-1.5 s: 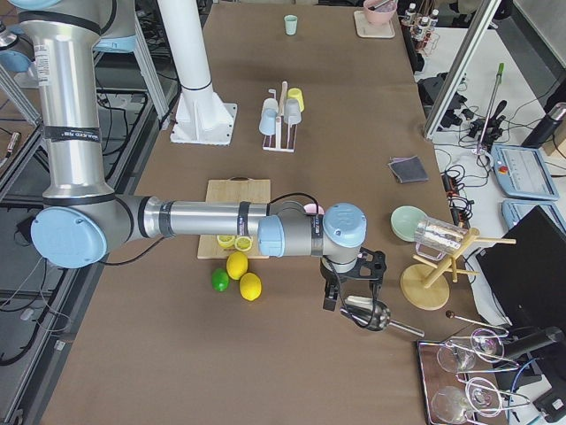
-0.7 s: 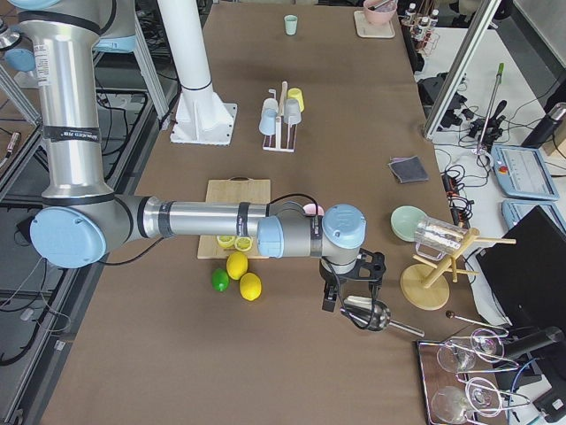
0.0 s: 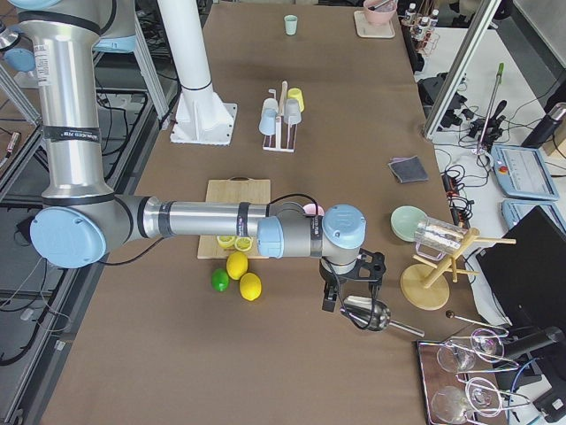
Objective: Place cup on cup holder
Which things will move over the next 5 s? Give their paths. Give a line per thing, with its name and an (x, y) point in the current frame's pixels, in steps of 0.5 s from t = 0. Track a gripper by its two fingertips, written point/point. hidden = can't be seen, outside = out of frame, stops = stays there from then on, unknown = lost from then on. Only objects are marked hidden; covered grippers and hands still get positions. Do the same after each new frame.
robot's left gripper: outside outside outside/(300, 1) outside/(302, 6) (307, 12)/(299, 20) (312, 6)/(300, 14) (315, 6)/(301, 11) (316, 11)/(301, 15) (309, 22)/(294, 24) (301, 24)/(286, 24) (297, 25)/(282, 26)
robot's right gripper: (335, 273)/(329, 304) (333, 275)/(327, 306) (332, 277)/(326, 308) (335, 275)/(330, 306) (340, 263)/(340, 292) (331, 243)/(334, 269) (323, 221)/(330, 243) (324, 206)/(337, 224) (323, 201)/(341, 216) (322, 188)/(344, 200) (318, 187)/(337, 200)

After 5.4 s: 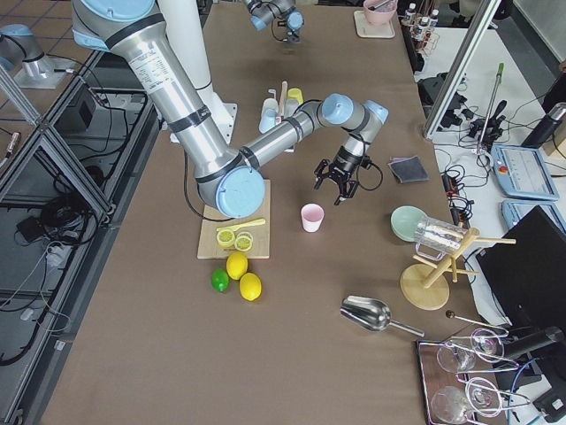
robot's left gripper: (295, 25)/(281, 26) (294, 27)/(280, 28) (293, 28)/(279, 29) (292, 27)/(278, 27) (291, 26)/(277, 27) (290, 25)/(276, 25) (289, 24)/(276, 25) (288, 24)/(277, 25) (292, 21)/(282, 22) (308, 19)/(298, 22) (323, 16)/(313, 22)
robot's right gripper: (316, 190)/(335, 205) (316, 191)/(335, 205) (314, 196)/(335, 208) (317, 197)/(337, 210) (315, 199)/(335, 213) (311, 203)/(331, 216) (310, 206)/(329, 220) (308, 204)/(327, 218) (305, 207)/(324, 220) stops

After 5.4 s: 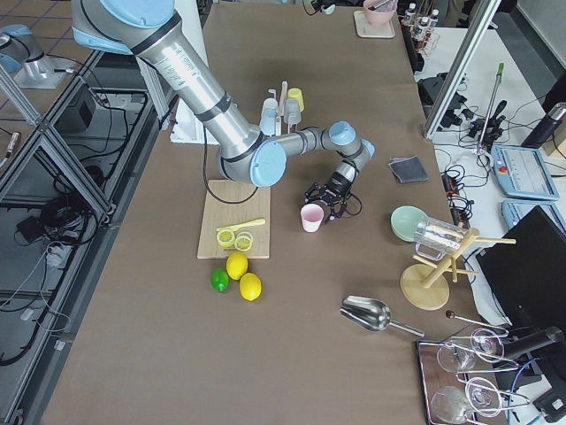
pink cup: (311, 218) (311, 218) (311, 218) (311, 218) (311, 218) (311, 218) (311, 218) (311, 216) (310, 214) (310, 211) (312, 206)
mint green cup: (328, 7) (332, 9) (335, 12) (329, 16) (324, 19) (311, 25) (294, 33) (284, 42) (280, 54) (276, 66) (274, 74)
robot's left gripper: (330, 6)/(320, 14) (335, 6)/(326, 15) (339, 16)/(330, 24) (338, 27)/(328, 33) (332, 25)/(321, 30) (316, 26)/(303, 29) (297, 34)/(282, 35) (294, 50)/(279, 51) (292, 61)/(276, 63) (284, 72)/(269, 75) (281, 78)/(266, 81)
robot's right gripper: (304, 210)/(323, 224) (304, 211)/(323, 224) (303, 211)/(323, 224) (302, 213)/(322, 226) (302, 212)/(322, 226) (300, 212)/(321, 225) (299, 212)/(319, 226) (297, 214)/(316, 227) (298, 217)/(314, 227) (299, 213)/(315, 222) (299, 206)/(316, 214)

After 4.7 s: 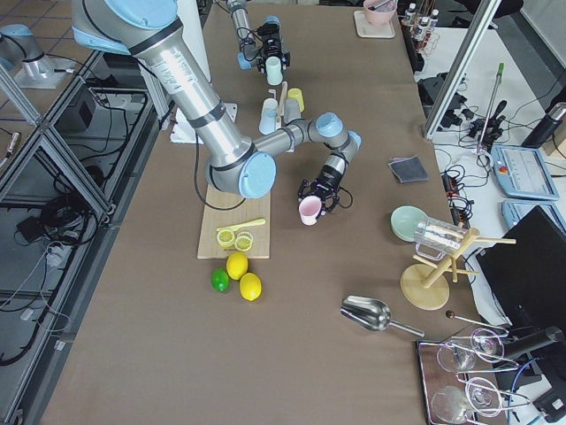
pink cup: (310, 210) (314, 202) (320, 192) (330, 177) (339, 162) hidden hidden hidden (319, 104) (315, 97) (308, 95)
mint green cup: (274, 71) (273, 77) (272, 81) (271, 83) (271, 84) (271, 89) (272, 96) stops
robot's left gripper: (281, 75)/(266, 78) (280, 81)/(265, 84) (278, 87)/(263, 90) (277, 90)/(262, 92) (277, 89)/(262, 92) (277, 90)/(262, 92) (280, 88)/(260, 91) (286, 79)/(265, 82) (315, 62)/(295, 68) (327, 63)/(312, 70) (327, 39)/(316, 48)
robot's right gripper: (298, 210)/(315, 219) (301, 202)/(318, 210) (314, 196)/(330, 203) (326, 183)/(343, 189) (334, 157)/(350, 163) (337, 150)/(353, 156) (335, 140)/(352, 144) (326, 121)/(342, 125) (315, 108)/(332, 111) (307, 98)/(323, 102) (299, 96)/(316, 100)

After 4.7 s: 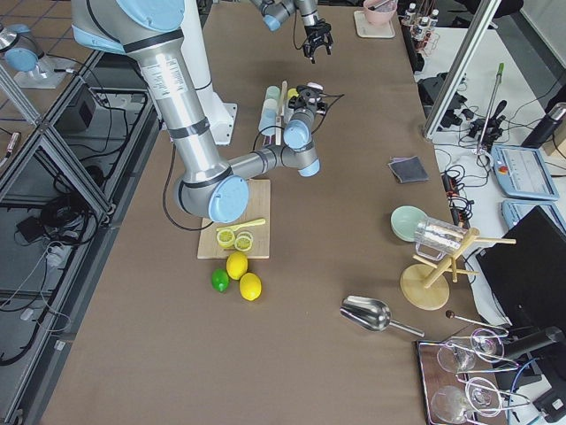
pink cup: (312, 93) (304, 96) (297, 100) (294, 103) (293, 105) hidden hidden (292, 123) stops
robot's left gripper: (327, 56)/(313, 64) (323, 27)/(313, 36) (311, 9)/(308, 15) outside/(305, 3) stops
robot's right gripper: (304, 96)/(320, 99) (297, 98)/(313, 101) (291, 102)/(307, 105) (289, 103)/(305, 106) (288, 104)/(304, 108) (286, 105)/(305, 109) (284, 108)/(306, 112) (283, 133)/(305, 139) (289, 174)/(309, 191) (306, 231)/(315, 259) (298, 284)/(296, 316)

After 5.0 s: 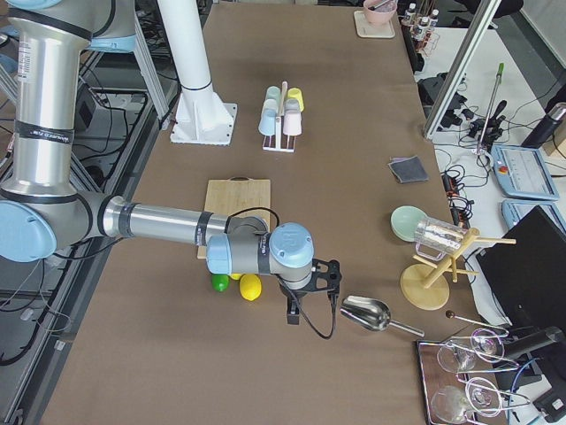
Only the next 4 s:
robot's right gripper: (298, 284)/(296, 316) (292, 297)/(283, 329) (303, 290)/(292, 321) (307, 285)/(295, 315) (306, 287)/(295, 318) (307, 286)/(296, 317) (308, 285)/(298, 316) (311, 284)/(301, 314) (311, 283)/(302, 314)

